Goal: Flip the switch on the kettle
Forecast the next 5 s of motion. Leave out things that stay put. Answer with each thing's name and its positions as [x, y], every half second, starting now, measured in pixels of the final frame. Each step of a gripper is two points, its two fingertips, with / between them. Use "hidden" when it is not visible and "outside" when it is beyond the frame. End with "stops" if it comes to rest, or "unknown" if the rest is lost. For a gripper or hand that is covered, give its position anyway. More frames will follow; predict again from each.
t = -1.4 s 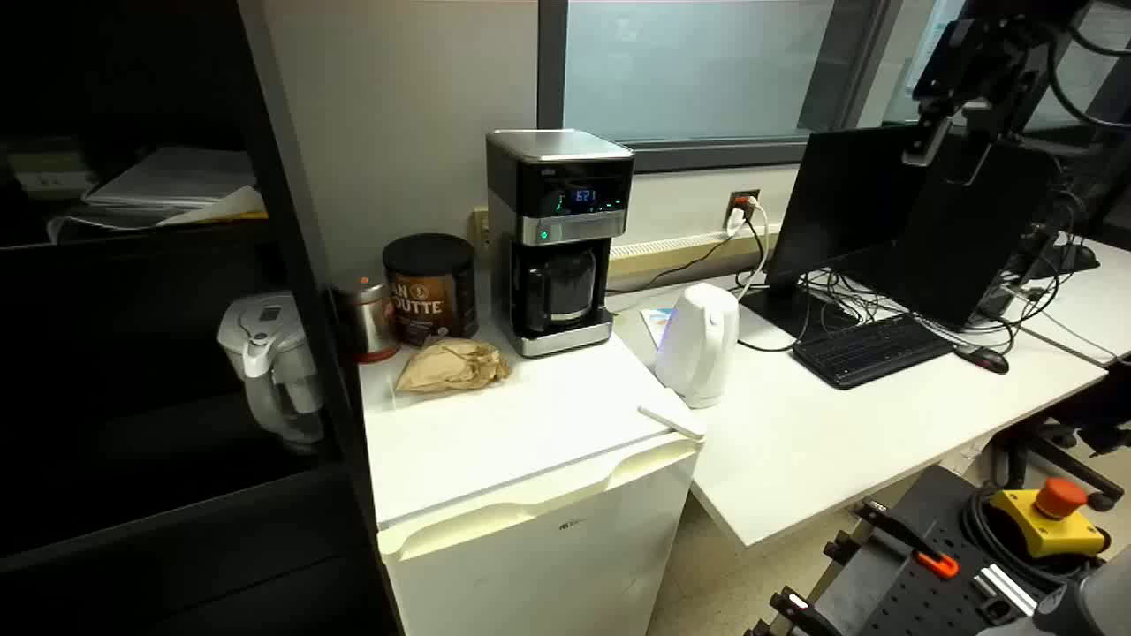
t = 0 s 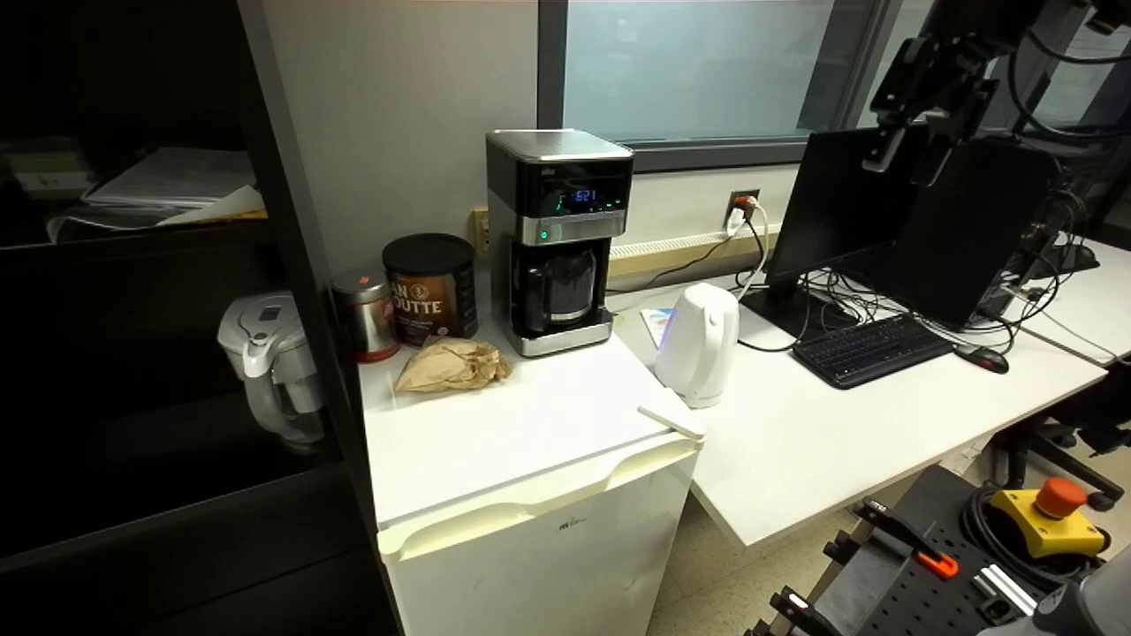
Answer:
gripper: [920, 183]/[875, 172] [872, 198]/[823, 195] [843, 221]/[809, 223] [804, 252]/[801, 252] [781, 272]/[780, 272] [768, 285]/[767, 285] [762, 291]/[762, 291] [757, 293]/[757, 293] [750, 298]/[749, 298] [738, 303]/[738, 303] [726, 305]/[725, 305]

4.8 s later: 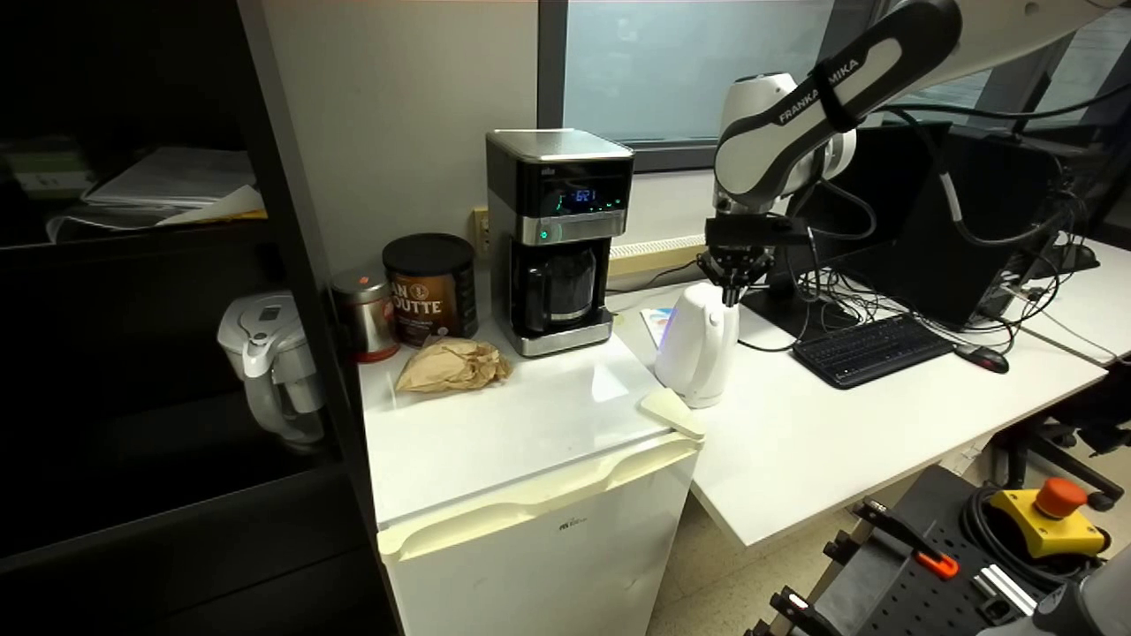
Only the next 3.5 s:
gripper: [731, 304]/[730, 304] [720, 307]/[719, 307] [718, 314]/[717, 314] [719, 316]/[718, 316] [717, 318]/[717, 318] [714, 321]/[713, 321] [714, 310]/[713, 310] [725, 293]/[724, 293]

